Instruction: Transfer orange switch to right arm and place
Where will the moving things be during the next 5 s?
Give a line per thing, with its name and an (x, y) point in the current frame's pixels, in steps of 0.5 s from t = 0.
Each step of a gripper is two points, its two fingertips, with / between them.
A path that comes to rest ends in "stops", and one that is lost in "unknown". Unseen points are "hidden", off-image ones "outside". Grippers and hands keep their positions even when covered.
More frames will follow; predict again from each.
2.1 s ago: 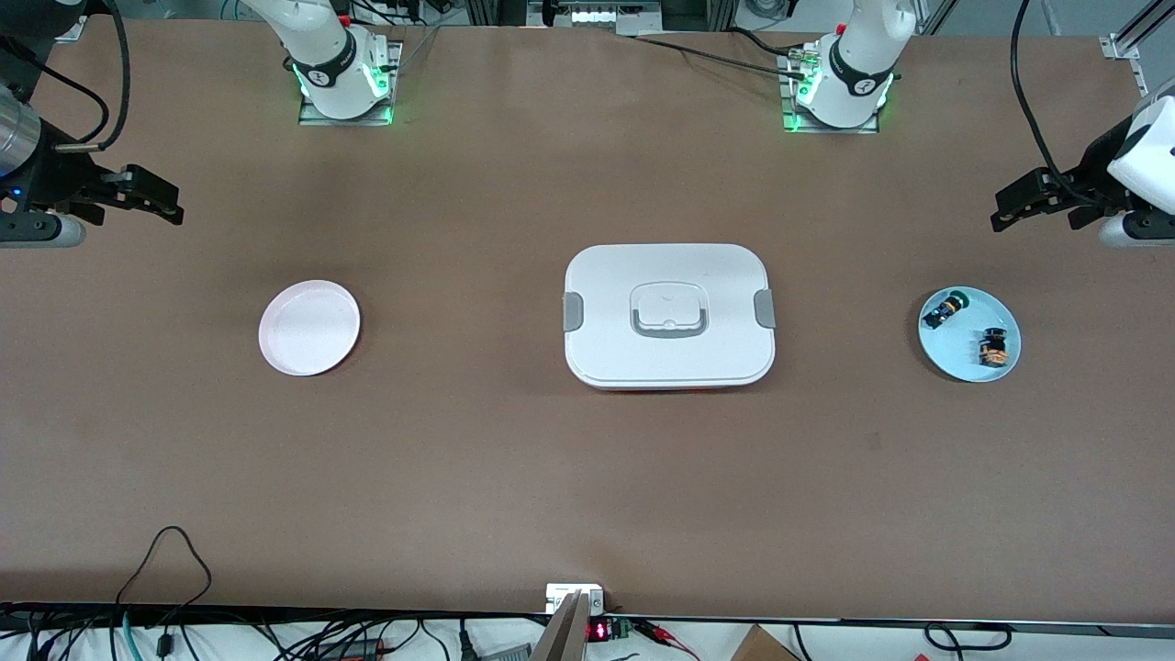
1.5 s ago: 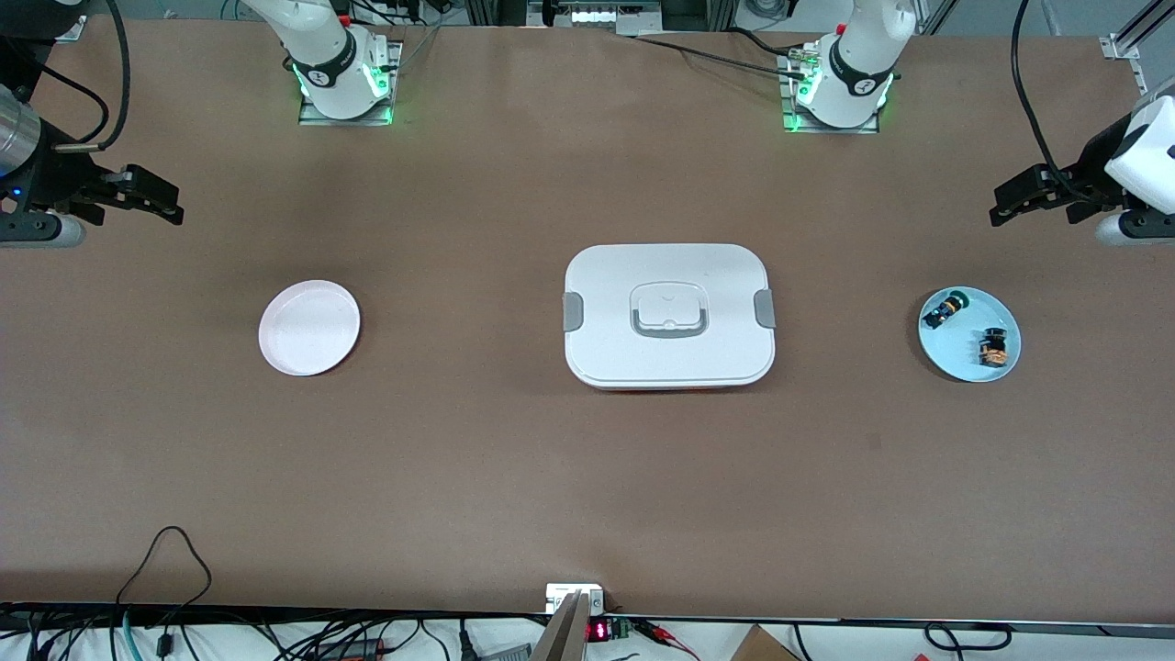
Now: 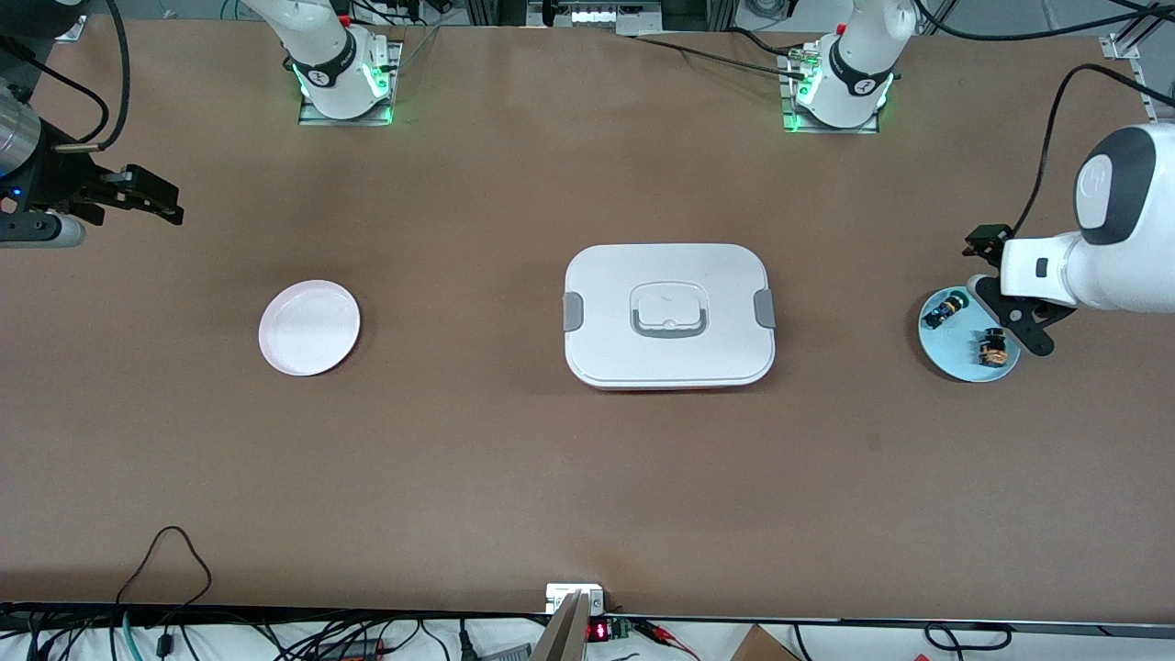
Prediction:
orange and black switch: (993, 347) (993, 347) (993, 347) (993, 347) (993, 347) (993, 347) (993, 347) (993, 347) (990, 349) (952, 350) (906, 352)
robot's left gripper: (969, 251)/(1009, 293) (992, 286)/(1006, 341) (1003, 306)/(1000, 357) (1018, 317)/(1010, 364) (1012, 323)/(1003, 367) (1000, 325)/(992, 369) (1000, 326)/(993, 370) (994, 335)/(988, 368) (989, 337)/(986, 371) (984, 342)/(979, 379) (909, 333)/(903, 373)

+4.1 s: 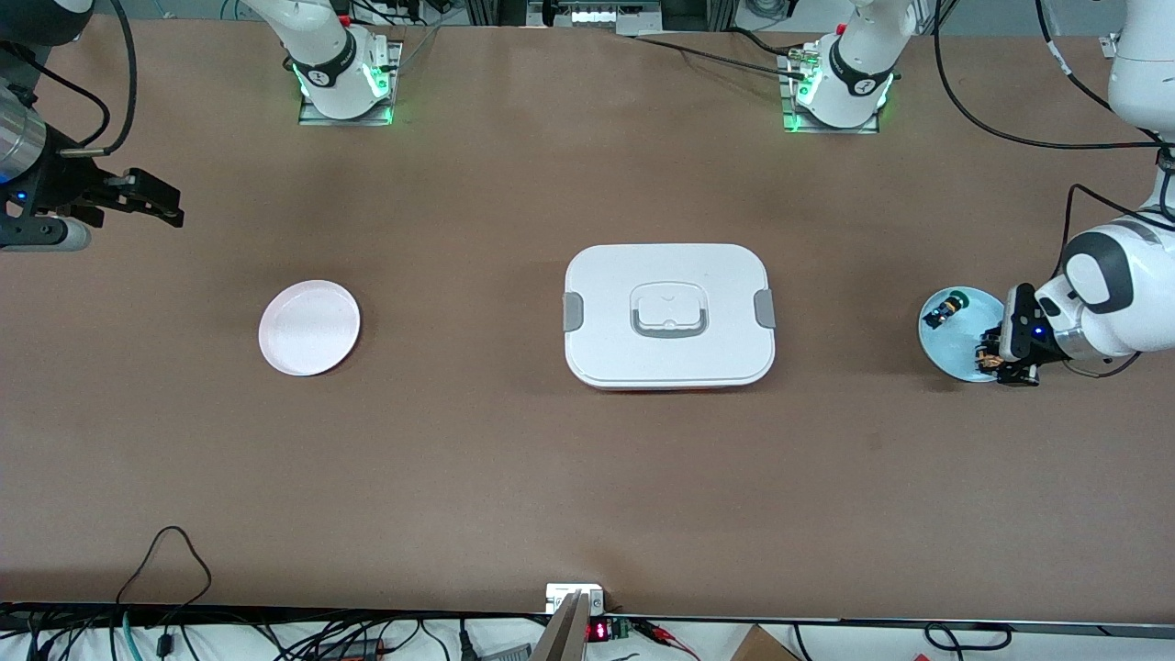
orange and black switch: (990, 349) (944, 351) (891, 349) (799, 321) (714, 295) (640, 299) (568, 299) (513, 293) (482, 284) (466, 274) (463, 269)
robot's left gripper: (990, 337)/(986, 371) (976, 343)/(972, 380) (892, 331)/(885, 371) (804, 297)/(794, 342) (716, 269)/(701, 318) (641, 274)/(630, 325) (564, 275)/(560, 328) (507, 267)/(508, 321) (479, 261)/(485, 314) (458, 250)/(467, 302) (453, 243)/(462, 296)
robot's right gripper: (108, 226)/(179, 226) (111, 227)/(182, 226) (117, 231)/(187, 230) (140, 236)/(207, 233) (178, 247)/(240, 243) (279, 252)/(325, 243) (363, 243)/(387, 238) (403, 248)/(407, 256) (417, 261)/(406, 277) (441, 272)/(423, 290) (450, 278)/(432, 293)

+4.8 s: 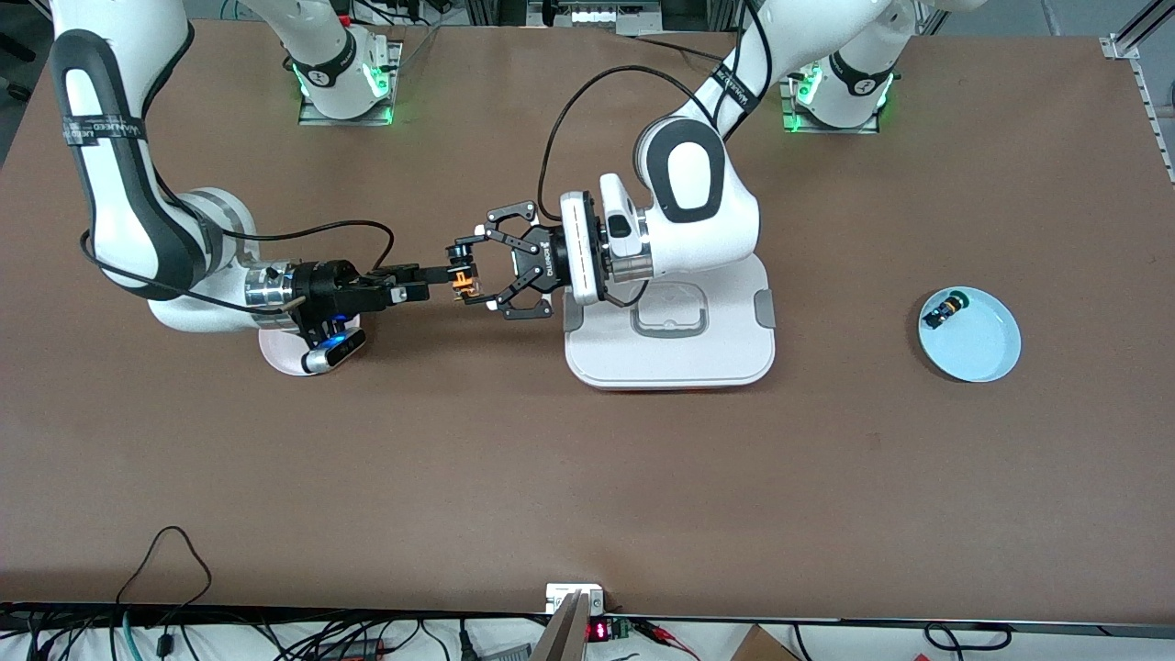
robot's left gripper: (455, 246)/(464, 299) (453, 242)/(462, 295) (453, 242)/(463, 296) (454, 243)/(463, 296) (454, 243)/(463, 296) (454, 243)/(463, 297) (454, 244)/(464, 297) (454, 244)/(464, 298) (454, 243)/(464, 299) (478, 259)/(494, 330) (611, 326)/(623, 402)
robot's right gripper: (448, 276)/(430, 292) (460, 274)/(442, 287) (466, 271)/(449, 282) (476, 266)/(461, 274) stops

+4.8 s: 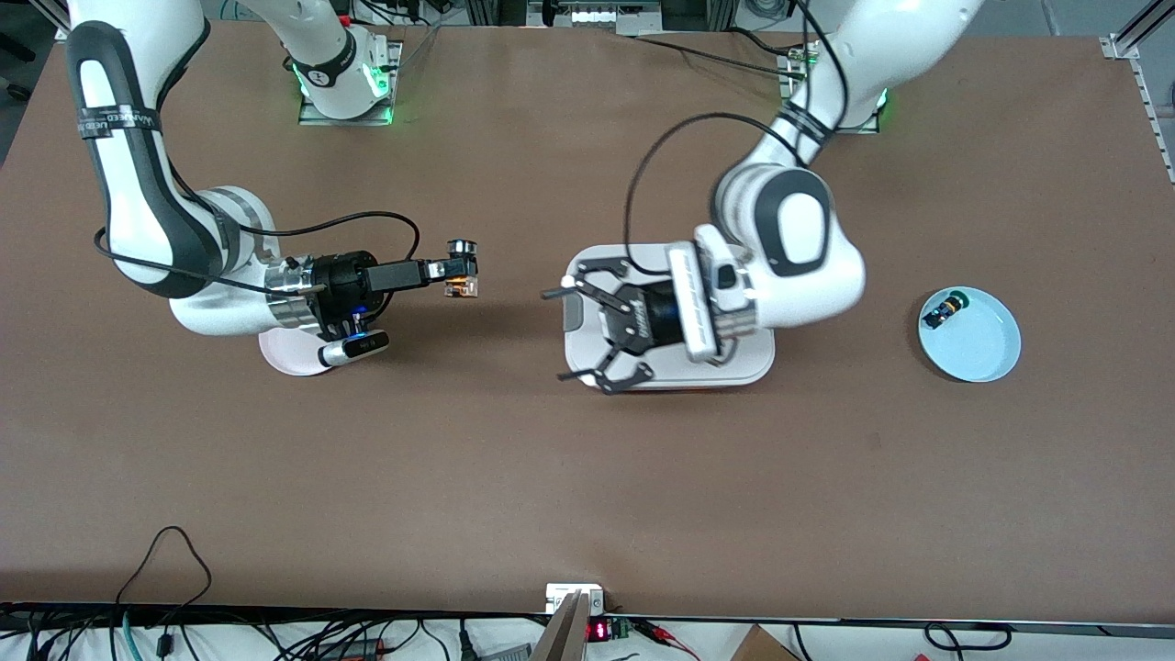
orange and black switch: (463, 268) (450, 266) (438, 264) (425, 262) (409, 257) (390, 253) (369, 251) (335, 269) (294, 299) (283, 321) (288, 325)
robot's left gripper: (547, 303)/(563, 378) (693, 332)/(700, 407) (825, 330)/(824, 396) (925, 326)/(923, 386) (1030, 333)/(1045, 397) (1113, 316)/(1158, 382) (1095, 247)/(1169, 299) (1044, 114)/(1135, 145) (1009, 77)/(1099, 95) (980, 168)/(1056, 183) (973, 204)/(1044, 223)
robot's right gripper: (476, 267)/(467, 268) (476, 265)/(467, 266) (456, 263)/(447, 264) (439, 262)/(435, 261) (419, 260)/(420, 257) (402, 252)/(407, 243) (372, 250)/(379, 237) (328, 264)/(338, 248) (275, 313)/(285, 292) (272, 339)/(279, 317) (277, 343)/(282, 321)

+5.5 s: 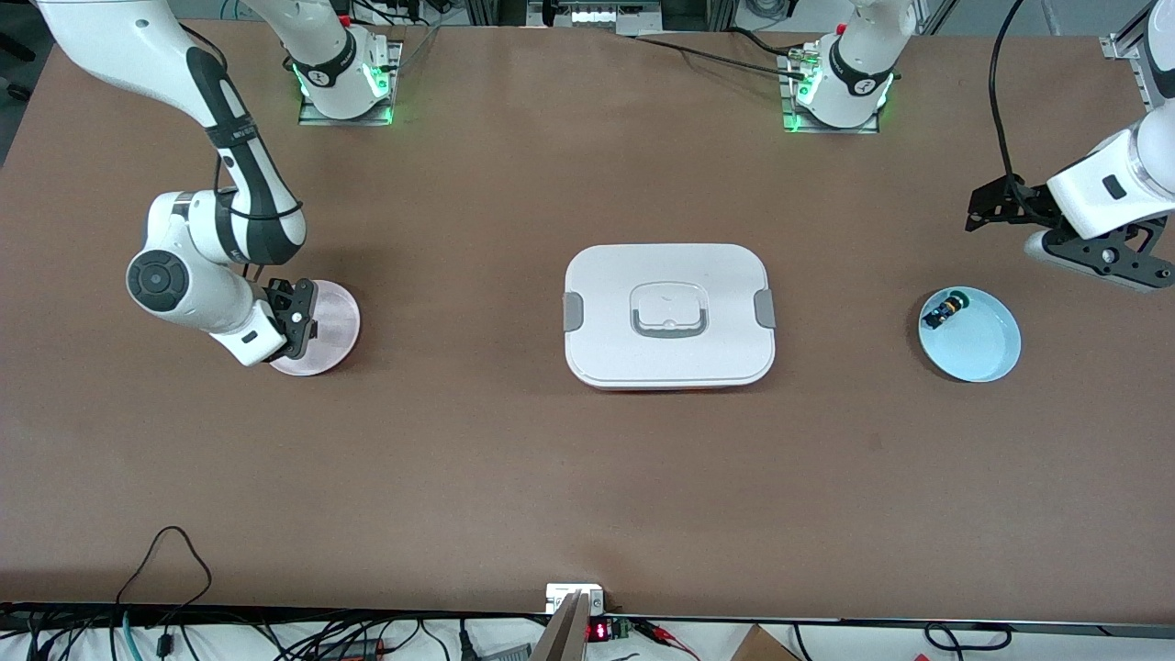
robot's left gripper: (970, 224)/(1038, 246) (943, 222)/(1012, 248) (956, 238)/(1028, 254) (975, 272)/(1048, 272) (998, 283)/(1070, 281) (1017, 295)/(1091, 290) (1013, 301)/(1089, 298) stops
robot's right gripper: (294, 343)/(298, 322) (306, 336)/(311, 316) (310, 330)/(314, 309) (289, 351)/(305, 306) (246, 351)/(280, 309) (229, 327)/(275, 297) (228, 303)/(283, 291) (164, 288)/(228, 281) (87, 274)/(158, 276) (96, 260)/(164, 261) (79, 231)/(149, 232)

